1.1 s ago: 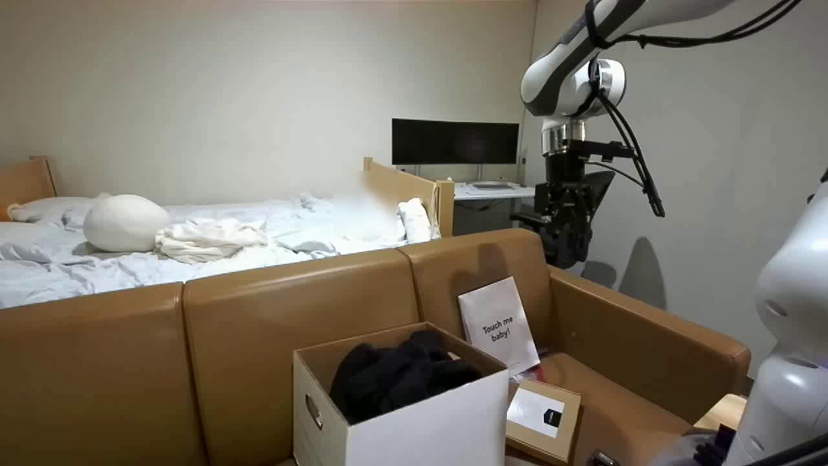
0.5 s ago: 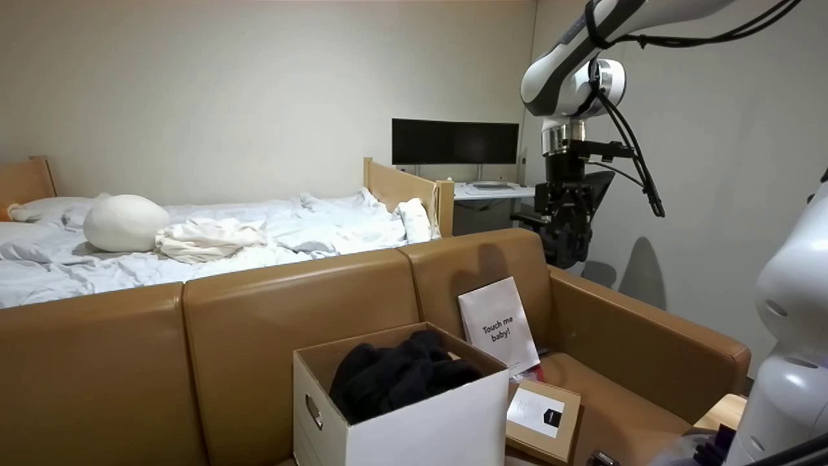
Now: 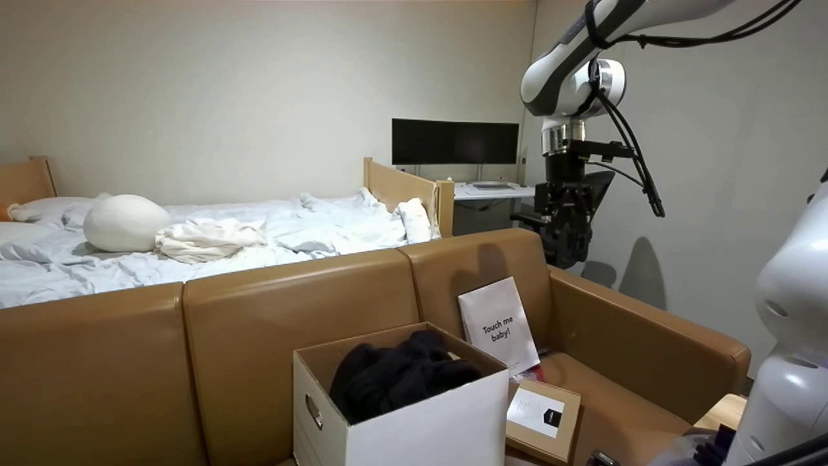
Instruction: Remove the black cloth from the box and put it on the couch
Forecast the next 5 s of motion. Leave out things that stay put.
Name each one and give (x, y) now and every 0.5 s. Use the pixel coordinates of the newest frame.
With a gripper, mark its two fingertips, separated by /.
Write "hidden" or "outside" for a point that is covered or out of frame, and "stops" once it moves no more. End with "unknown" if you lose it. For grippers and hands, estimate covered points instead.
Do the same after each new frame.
black cloth: (402, 379) (402, 379) (402, 379) (402, 379) (402, 379) (402, 379) (402, 380) (402, 380) (402, 374) (400, 364) (399, 355)
gripper: (582, 233)/(552, 235) (563, 230)/(534, 233) (496, 264)/(470, 274) (483, 297)/(458, 309) (437, 304)/(412, 318) (419, 352)/(395, 372) (423, 366)/(403, 383) (416, 370)/(409, 377) (417, 368)/(415, 371) (412, 332)/(410, 334) (406, 283)/(403, 286)

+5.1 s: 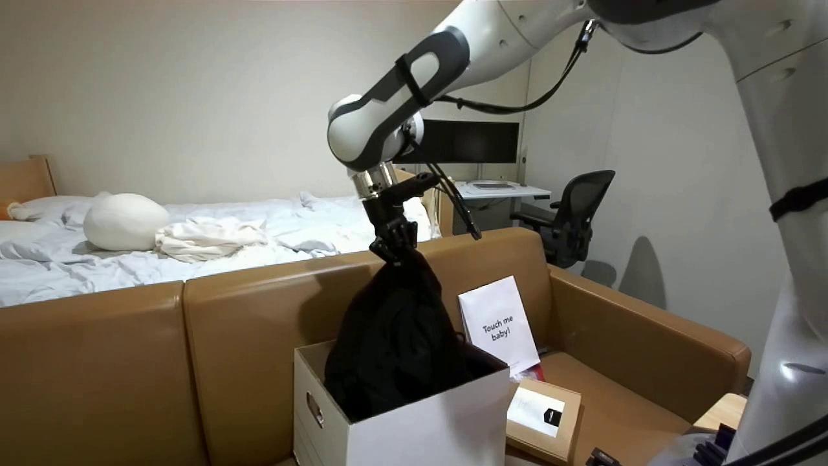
black cloth: (399, 352) (424, 321) (446, 299) (466, 279) (527, 235) (570, 218) (582, 240) (529, 298) (543, 330) (557, 361) (561, 371)
gripper: (412, 272)/(409, 274) (461, 226)/(458, 228) (482, 218)/(479, 220) (497, 178)/(494, 179) (564, 116)/(559, 117) (619, 90)/(615, 91) (580, 145)/(576, 144) (567, 214)/(562, 214) (557, 224)/(537, 220) (569, 174)/(533, 174) (545, 150)/(510, 158)

